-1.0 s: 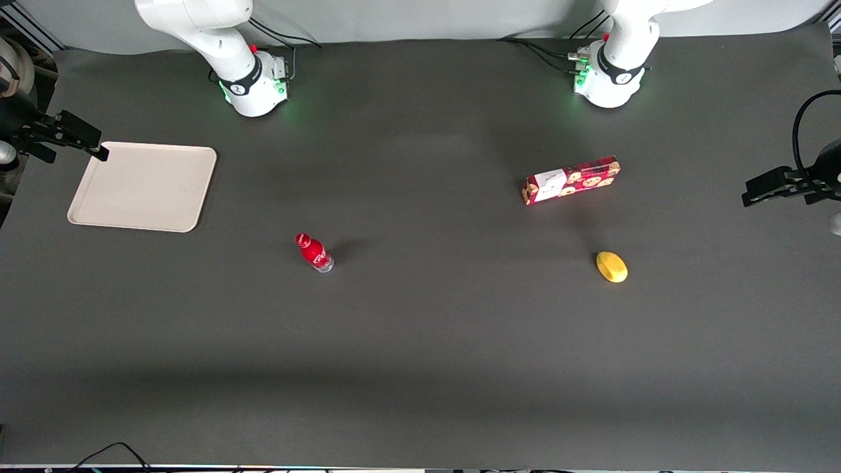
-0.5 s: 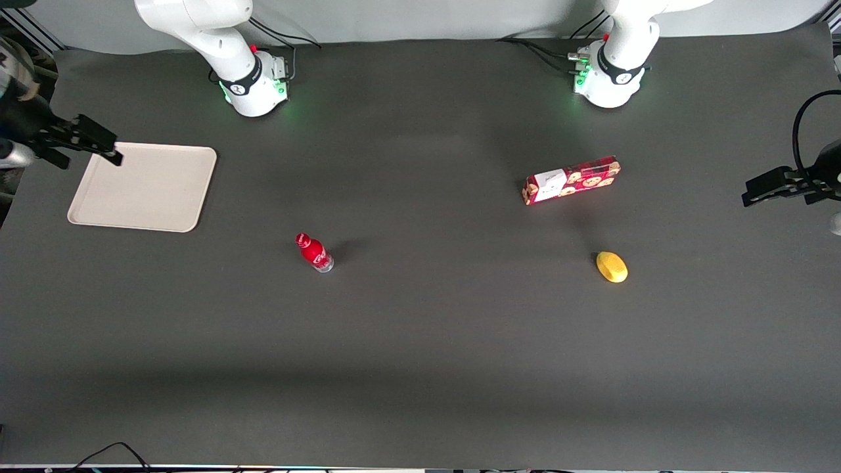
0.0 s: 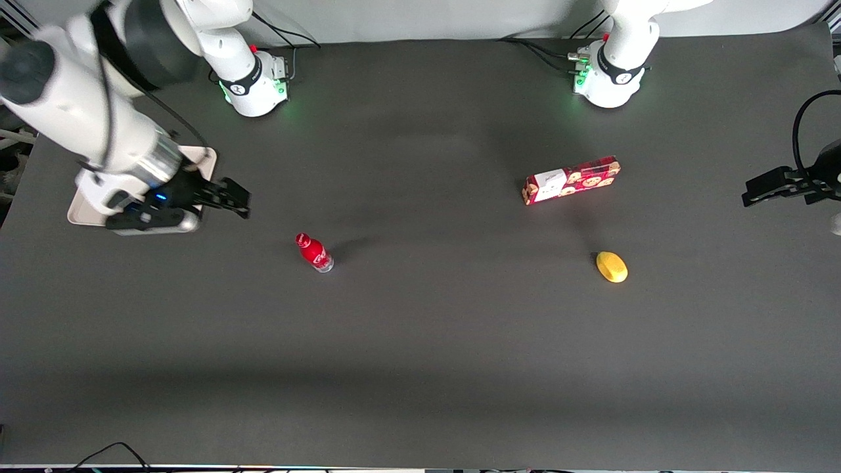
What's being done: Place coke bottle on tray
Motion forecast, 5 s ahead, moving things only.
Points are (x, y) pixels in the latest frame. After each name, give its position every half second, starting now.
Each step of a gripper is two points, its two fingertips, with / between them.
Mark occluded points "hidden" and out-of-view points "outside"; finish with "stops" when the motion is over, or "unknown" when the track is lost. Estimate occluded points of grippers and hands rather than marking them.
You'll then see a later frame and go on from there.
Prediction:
red coke bottle: (315, 254) (315, 254) (315, 254) (314, 256) (312, 258) (301, 259) (219, 240) (103, 208) (90, 193) (80, 178) (75, 168)
gripper: (206, 219)/(250, 216) (263, 246)/(305, 242) (281, 247)/(319, 242) (288, 245)/(319, 240) (297, 246)/(311, 245) (286, 247)/(300, 247) (200, 224)/(216, 226) (73, 193)/(89, 194) (18, 159)/(32, 158) (41, 152)/(54, 151) (50, 153)/(62, 151)

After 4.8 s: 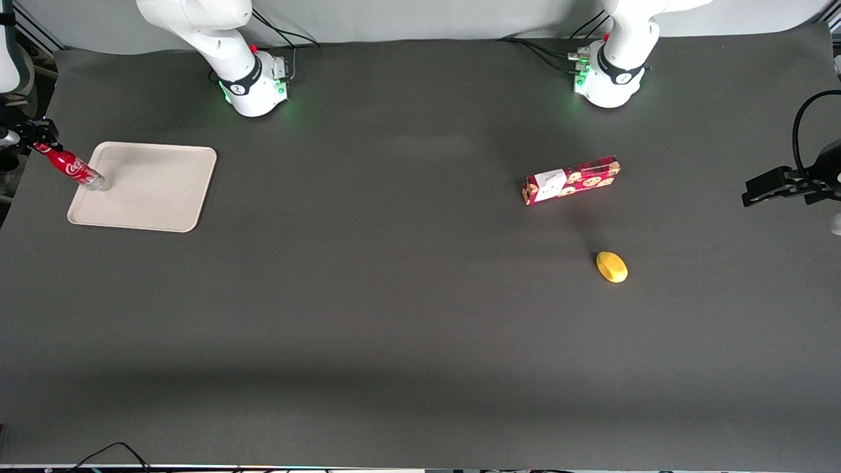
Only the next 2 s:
gripper: (48, 153)/(60, 152) (50, 154)/(63, 152) (51, 154)/(66, 151) (34, 155)/(70, 149) (3, 180)/(45, 179)

